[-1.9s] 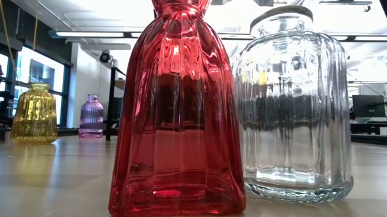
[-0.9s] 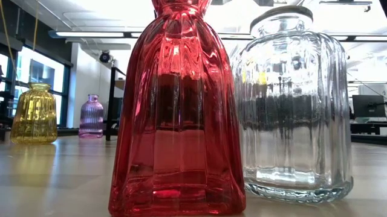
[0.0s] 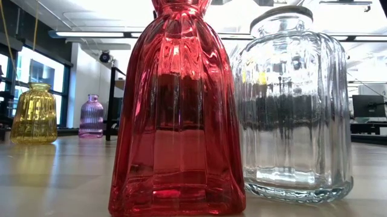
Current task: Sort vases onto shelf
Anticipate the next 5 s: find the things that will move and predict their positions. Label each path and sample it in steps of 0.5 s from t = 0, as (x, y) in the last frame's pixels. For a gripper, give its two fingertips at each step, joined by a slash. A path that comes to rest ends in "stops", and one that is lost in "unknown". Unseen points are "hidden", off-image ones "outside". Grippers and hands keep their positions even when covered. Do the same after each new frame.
small pink glass vase: hidden (165, 10) (153, 18) (141, 27) (136, 38) (140, 51) hidden hidden hidden hidden hidden
robot's left gripper: (194, 0)/outside (190, 5)/outside (179, 16)/(180, 7) (151, 21)/(154, 15) (141, 32)/(145, 29) (141, 43)/(147, 41) (139, 48)/(145, 46) (141, 57)/(147, 56) (142, 59)/(149, 58) (143, 60)/(150, 58) (138, 58)/(147, 57)

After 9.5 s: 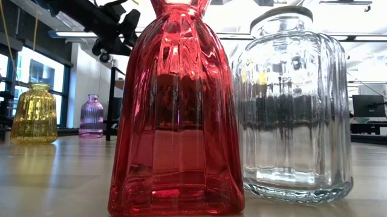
robot's right gripper: outside outside (263, 9)/(263, 9) (264, 57)/(264, 57) (280, 93)/(280, 93) (289, 108)/(289, 108) stops

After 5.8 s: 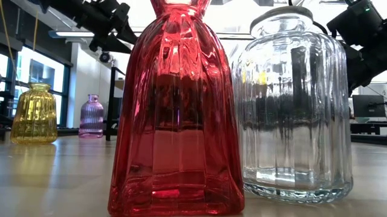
robot's left gripper: (133, 52)/(142, 45) (114, 40)/(121, 31) (97, 30)/(103, 28) (97, 52)/(103, 52) (91, 69)/(96, 68) (92, 81)/(97, 80) (92, 92)/(97, 91) (94, 94)/(99, 93) (93, 99)/(98, 98) (92, 101)/(96, 101) (91, 101)/(91, 101)

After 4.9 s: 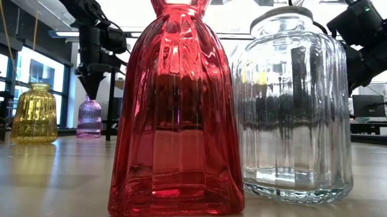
purple ribbed glass vase: (90, 118) (84, 115) (77, 101) (81, 82) (85, 63) (91, 46) (109, 35) (128, 30) (142, 31) hidden hidden
robot's left gripper: (91, 101)/(92, 101) (87, 96)/(87, 96) (78, 82)/(78, 82) (67, 69)/(67, 69) (71, 44)/(71, 44) (79, 22)/(80, 22) (94, 8)/(94, 8) (116, 7)/(116, 6) (148, 18)/(148, 18) (163, 33)/(162, 33) (170, 40)/(169, 39)

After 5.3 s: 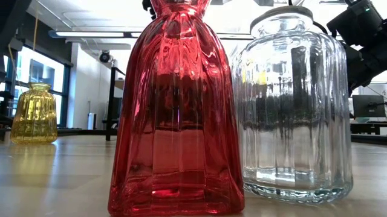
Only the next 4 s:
robot's left gripper: (171, 42)/(170, 42) (171, 42)/(171, 42) (174, 41)/(173, 41) (177, 40)/(176, 40) (177, 41)/(176, 41) (179, 40)/(178, 40) (179, 40)/(178, 41) (178, 38)/(178, 38) (169, 22)/(169, 22)

